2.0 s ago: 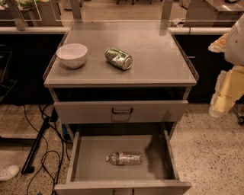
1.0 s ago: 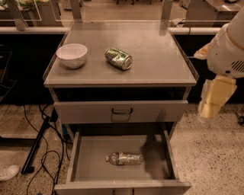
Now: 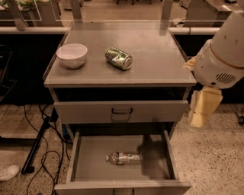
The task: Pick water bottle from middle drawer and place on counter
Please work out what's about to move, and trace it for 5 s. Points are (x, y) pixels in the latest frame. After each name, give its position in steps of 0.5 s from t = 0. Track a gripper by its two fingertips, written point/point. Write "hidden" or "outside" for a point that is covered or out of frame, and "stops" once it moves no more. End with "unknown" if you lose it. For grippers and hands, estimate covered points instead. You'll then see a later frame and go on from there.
robot gripper with yellow fingers: (194, 129)/(184, 67) (178, 141)/(169, 77) (169, 147)/(160, 85) (160, 154)/(152, 94) (148, 162)/(141, 106) (143, 163)/(138, 110) (138, 162)/(135, 113) (136, 164)/(134, 119) (132, 166)/(131, 121) (127, 170)/(129, 128) (125, 172)/(128, 131)

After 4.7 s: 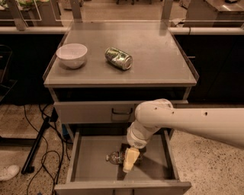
robot gripper with yellow fingers: (126, 171)/(128, 131) (125, 172)/(127, 131) (124, 173)/(126, 135) (122, 173)/(125, 139) (123, 172)/(126, 139) (122, 173)/(127, 140) (122, 175)/(127, 142) (122, 174)/(127, 143) (121, 175)/(127, 145) (121, 174)/(126, 146) (121, 168)/(125, 153)

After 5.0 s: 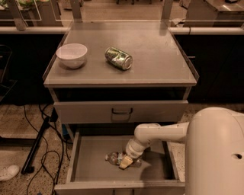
clear plastic water bottle: (124, 160) (124, 160) (124, 160) (125, 159) (135, 156) (139, 158) (145, 159) (150, 160) (153, 155) (159, 149) (165, 145)
robot gripper with yellow fingers: (121, 168)/(125, 153) (122, 166)/(124, 155) (122, 165)/(124, 156) (123, 165)/(126, 156) (132, 162)/(135, 152) (136, 164)/(139, 154) (142, 166)/(145, 156) (147, 166)/(150, 156) (150, 162)/(153, 151) (156, 156)/(158, 145) (161, 151)/(163, 141)

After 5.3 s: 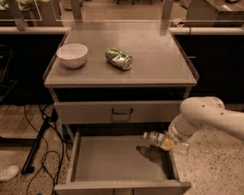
clear plastic water bottle: (167, 142) (173, 135) (178, 128) (183, 124) (189, 125) (195, 126) (199, 121) (203, 113) (206, 109) (209, 100) (210, 98)
robot gripper with yellow fingers: (163, 149)/(166, 138) (168, 141)/(171, 131) (173, 134)/(176, 123) (179, 130)/(182, 119) (185, 131)/(188, 120) (191, 132)/(195, 120) (195, 128)/(198, 115) (197, 119)/(201, 106) (200, 113)/(203, 101) (202, 106)/(206, 93) (204, 104)/(207, 91)

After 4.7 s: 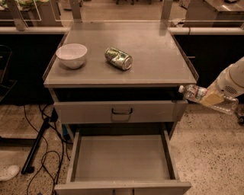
clear plastic water bottle: (210, 98) (211, 98) (214, 106) (217, 111) (217, 101) (218, 96) (217, 91) (215, 83) (213, 70) (210, 63) (207, 56)
robot gripper with yellow fingers: (203, 104)/(207, 91) (204, 104)/(208, 91) (208, 112)/(211, 98) (212, 116)/(215, 102) (212, 107)/(215, 92) (212, 102)/(215, 87) (211, 96)/(214, 82) (209, 89)/(212, 74) (207, 77)/(210, 61) (204, 70)/(207, 54) (201, 62)/(204, 47)

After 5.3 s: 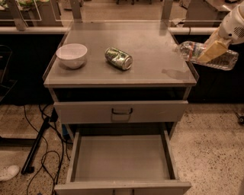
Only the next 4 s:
clear plastic water bottle: (206, 55) (191, 51) (181, 50) (174, 51) (169, 52) (165, 55) (164, 58) (163, 59) (163, 60)
robot gripper with yellow fingers: (200, 61)/(203, 46) (186, 56)/(189, 42) (177, 55)/(180, 42) (170, 56)/(173, 43) (164, 57)/(167, 45) (161, 59)/(165, 47) (160, 62)/(163, 50) stops

